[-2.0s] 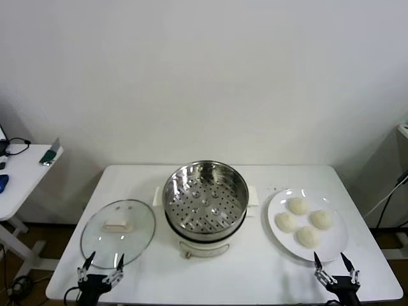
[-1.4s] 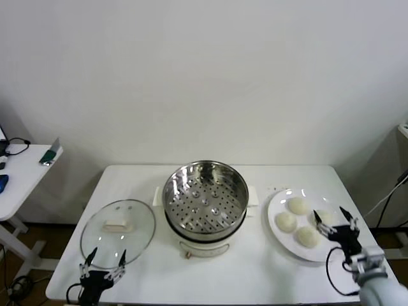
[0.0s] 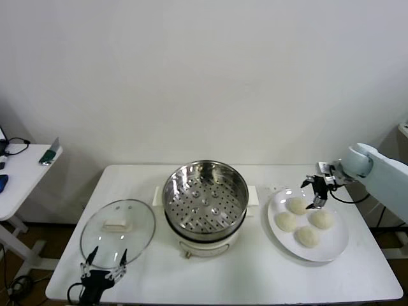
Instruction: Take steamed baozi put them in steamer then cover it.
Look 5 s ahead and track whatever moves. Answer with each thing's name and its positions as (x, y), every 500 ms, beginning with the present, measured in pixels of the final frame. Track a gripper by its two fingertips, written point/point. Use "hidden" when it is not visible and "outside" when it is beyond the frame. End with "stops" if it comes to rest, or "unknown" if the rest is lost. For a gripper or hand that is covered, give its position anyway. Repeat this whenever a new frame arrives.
white baozi: (298, 205) (298, 205) (296, 205) (294, 191) (250, 181) (214, 173) (208, 179) (202, 185) stops
robot's right gripper: (303, 199)/(307, 220) (301, 202)/(305, 221) (299, 206)/(302, 221) (287, 182)/(294, 197) (230, 153)/(248, 166) (201, 182)/(223, 188) (197, 189)/(217, 192) (195, 187)/(217, 192) (229, 167)/(249, 183) (288, 194)/(298, 217) (297, 215)/(303, 237)

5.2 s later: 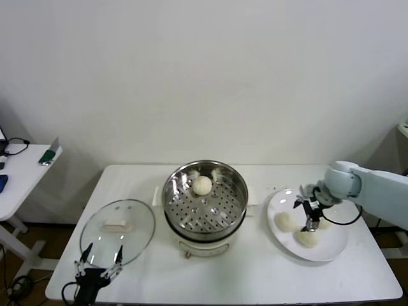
white baozi: (286, 222) (285, 221) (285, 220) (282, 205) (252, 175) (210, 170) (198, 184) (185, 199) stops
robot's right gripper: (297, 217)/(302, 240) (290, 217)/(293, 239) (287, 221)/(289, 238) (288, 207)/(290, 223) (248, 162)/(251, 179) (201, 179)/(205, 197) (190, 194)/(194, 211) (185, 195)/(191, 216) (220, 174)/(228, 197) (297, 198)/(306, 222) (310, 226)/(317, 250)

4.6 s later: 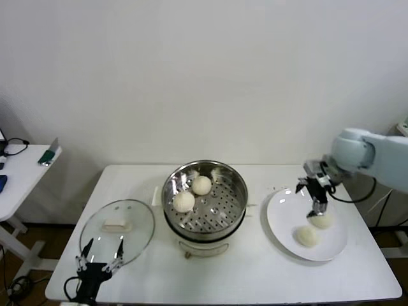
white baozi: (308, 237) (308, 237) (307, 233) (300, 218) (293, 203) (243, 169) (215, 193) (209, 215) (208, 223) stops
robot's right gripper: (301, 207)/(310, 230) (311, 228)/(318, 252) (310, 231)/(316, 254) (306, 233)/(310, 252) (294, 209)/(301, 227) (232, 158)/(249, 173) (203, 197)/(224, 203) (200, 221)/(221, 224) (195, 225)/(221, 228) (219, 197)/(245, 206) (299, 180)/(316, 201)

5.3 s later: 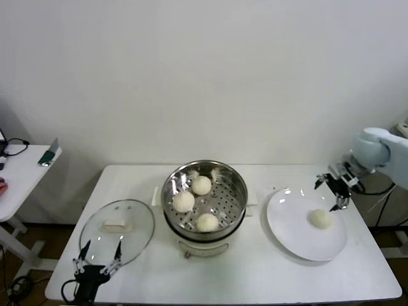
white baozi: (321, 219) (321, 219) (321, 219) (316, 208) (297, 184) (246, 161) (224, 183) (224, 191) (223, 199) (222, 203) (222, 203)
robot's left gripper: (93, 253)/(122, 253) (91, 256)/(121, 256) (91, 257)/(120, 257) (90, 257)/(120, 257) (93, 254)/(122, 254) (91, 254)/(120, 254) (91, 254)/(120, 254) (91, 254)/(120, 254) (89, 253)/(119, 253) (84, 248)/(114, 249) (81, 241)/(112, 244)
robot's right gripper: (319, 199)/(332, 221) (328, 212)/(336, 234) (323, 217)/(329, 238) (320, 218)/(324, 234) (299, 179)/(303, 196) (243, 160)/(248, 179) (227, 184)/(234, 203) (225, 197)/(232, 215) (221, 189)/(229, 212) (234, 164)/(234, 189) (276, 141)/(261, 159)

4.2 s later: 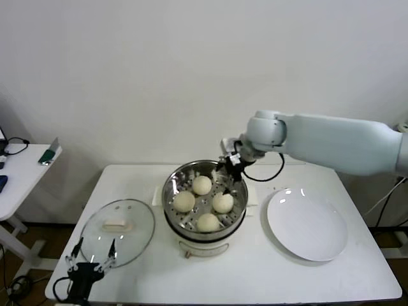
glass lid with white handle: (118, 233) (118, 233) (118, 233) (118, 233) (118, 233) (118, 233) (118, 233) (118, 233) (115, 232) (114, 220) (139, 207)
robot's left gripper: (86, 251)/(116, 252) (83, 246)/(114, 248) (76, 236)/(106, 241) (76, 230)/(100, 240) (93, 234)/(105, 246) (103, 230)/(112, 243) (104, 224)/(112, 236) (107, 225)/(112, 233) (108, 228)/(109, 229) (96, 215)/(97, 216) (82, 182)/(83, 183)
robot's right gripper: (222, 178)/(227, 202) (248, 152)/(242, 175) (289, 142)/(271, 156) (316, 193)/(295, 200) (324, 230)/(301, 234) (328, 242)/(304, 245) (329, 246)/(305, 249) (327, 247)/(303, 250) stops

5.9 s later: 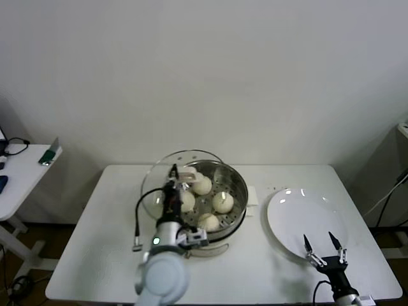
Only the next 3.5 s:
glass lid with white handle: (183, 185) (206, 192) (207, 195) stops
robot's left gripper: (169, 176)/(170, 178) (199, 180)/(199, 182) (200, 184)/(200, 186) (197, 185)/(198, 186) (196, 186)/(197, 189) (194, 182)/(200, 196) (168, 184)/(188, 201) (101, 207)/(130, 212)

